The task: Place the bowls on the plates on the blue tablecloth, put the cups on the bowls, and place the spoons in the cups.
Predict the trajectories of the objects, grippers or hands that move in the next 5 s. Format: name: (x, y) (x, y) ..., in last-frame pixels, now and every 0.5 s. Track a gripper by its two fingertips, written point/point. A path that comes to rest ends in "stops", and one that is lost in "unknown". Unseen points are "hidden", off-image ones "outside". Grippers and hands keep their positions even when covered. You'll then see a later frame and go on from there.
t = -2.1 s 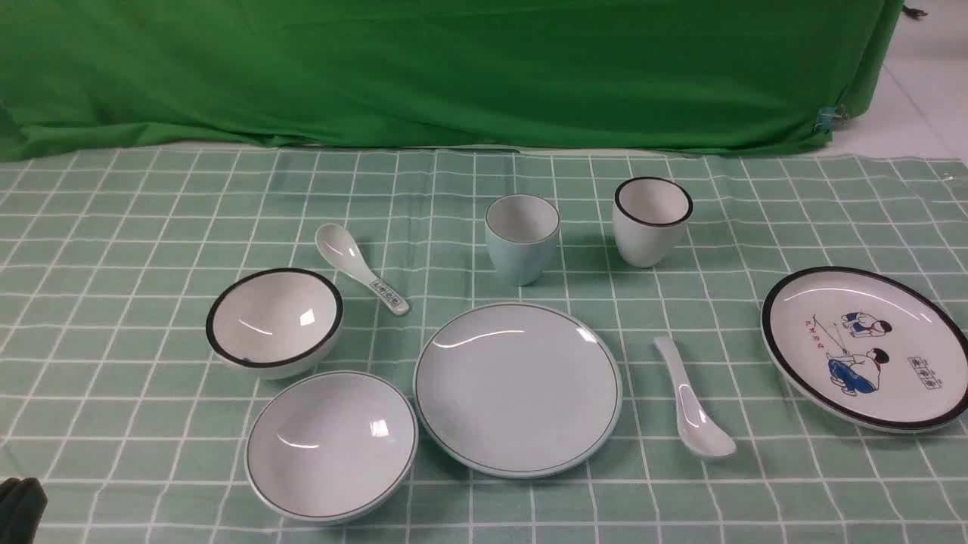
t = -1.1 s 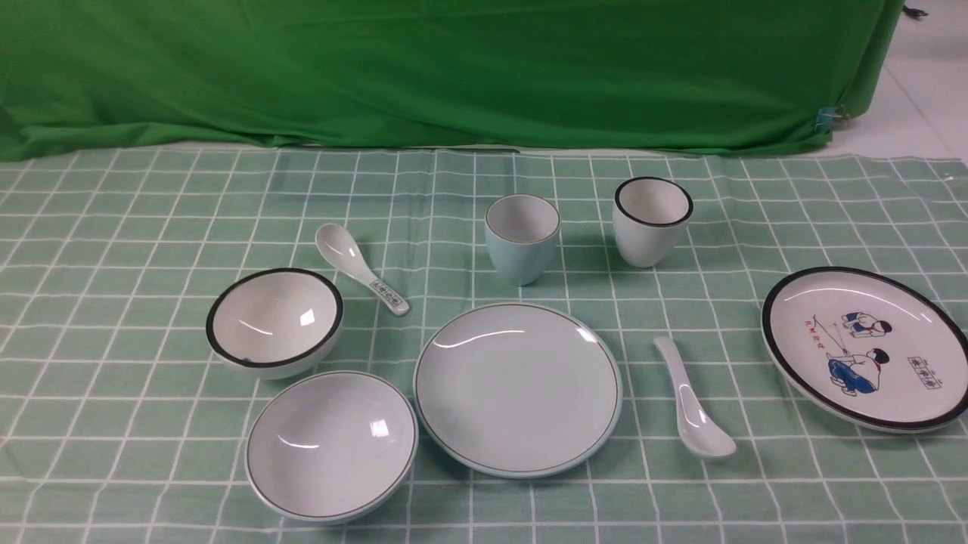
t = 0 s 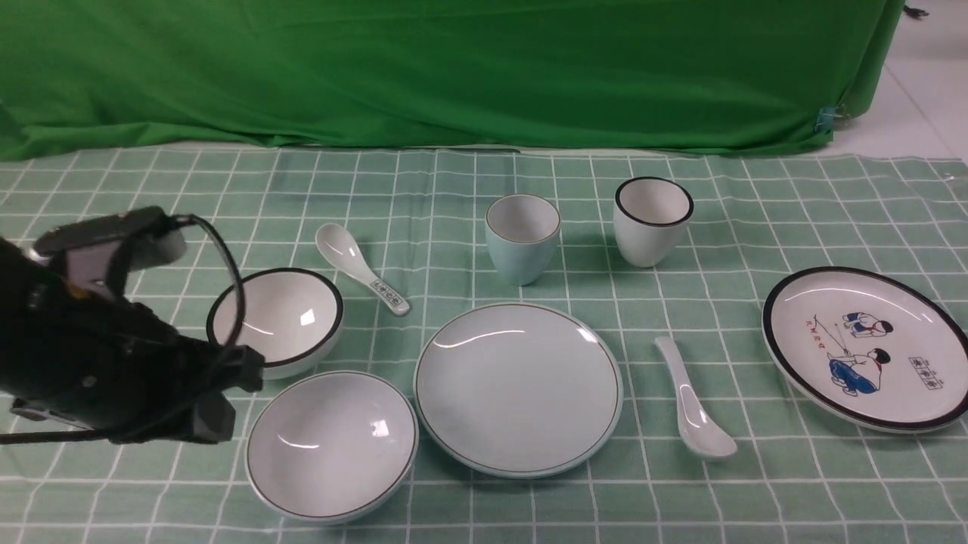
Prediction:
pale blue bowl: (331, 447) (331, 447) (328, 447) (346, 426) (513, 317) (520, 355) stops
pale blue cup: (522, 239) (522, 239) (522, 239) (522, 239) (522, 239) (522, 239) (522, 239) (522, 239) (520, 204) (526, 235) (538, 325)
robot's left gripper: (214, 419)/(214, 419) (231, 428)/(267, 430) (237, 453)/(270, 454) (250, 402)/(253, 402) (436, 314)/(439, 313) (454, 351)/(458, 351) (462, 261)/(497, 259) (480, 197)/(515, 197) (491, 213)/(494, 213) (497, 173)/(500, 174) (510, 296)/(513, 297)
robot's right gripper: outside (842, 388)/(845, 386) (838, 374)/(840, 373) (837, 371)/(840, 370) (837, 370)/(839, 368) (838, 369)/(841, 367) (839, 368)/(841, 367) (840, 367)/(843, 366) (847, 365)/(849, 363) stops

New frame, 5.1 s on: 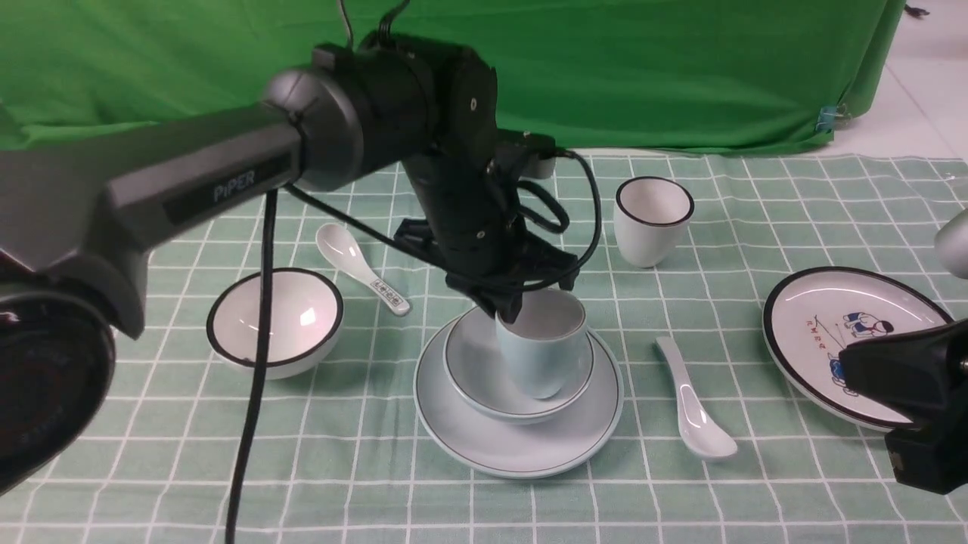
pale blue cup: (540, 343) (532, 338) (524, 333) stops
plain pale ceramic spoon: (693, 402) (693, 402) (693, 402) (693, 402) (693, 402) (693, 402) (693, 382) (665, 286) (543, 234) (526, 280) (516, 297)
robot's left gripper: (508, 306)/(511, 307) (493, 280)/(496, 281) (488, 294)/(491, 295) (462, 301)/(498, 313) (443, 214)/(456, 217) (313, 314)/(314, 314) (267, 358)/(268, 358) (270, 344)/(271, 344) (259, 333)/(260, 334) (254, 341)/(255, 341) (250, 339)/(252, 339)
robot's right gripper: (847, 358)/(851, 355) (844, 348)/(848, 345) (839, 347)/(844, 344) (829, 343)/(834, 341) (844, 322)/(854, 320) (663, 335)/(709, 322) (651, 365)/(683, 356) (615, 168)/(636, 162) (514, 161)/(536, 152) (494, 232)/(513, 223) (540, 247)/(571, 227)

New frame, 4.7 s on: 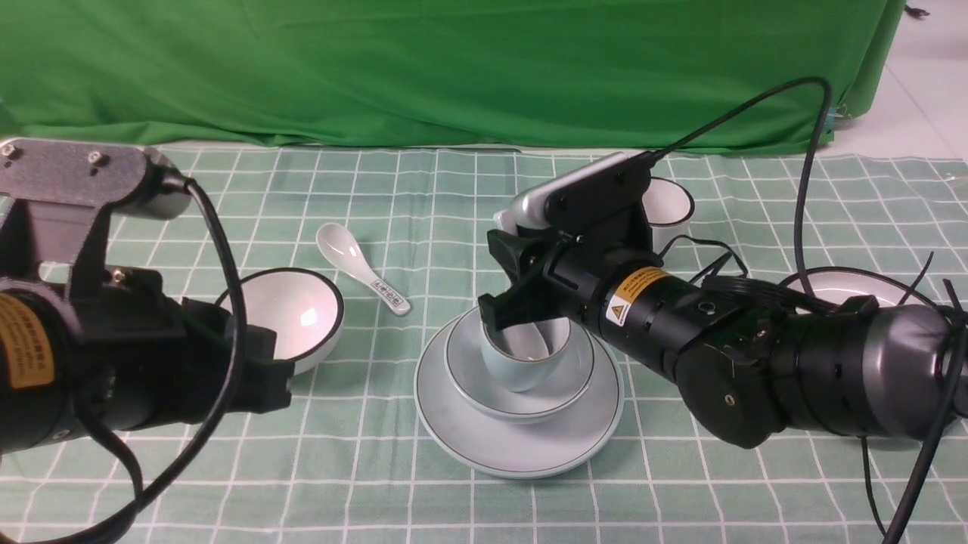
robot's left gripper: (252, 340)/(254, 340) (250, 339)/(252, 339) (250, 342)/(251, 342) (171, 395)/(172, 396) (35, 441)/(36, 441) (69, 379)/(70, 379) (23, 477)/(25, 477) (34, 490)/(36, 491) stops
robot's right gripper: (492, 241)/(519, 228) (704, 187)/(712, 182) outside outside outside outside outside outside outside outside outside

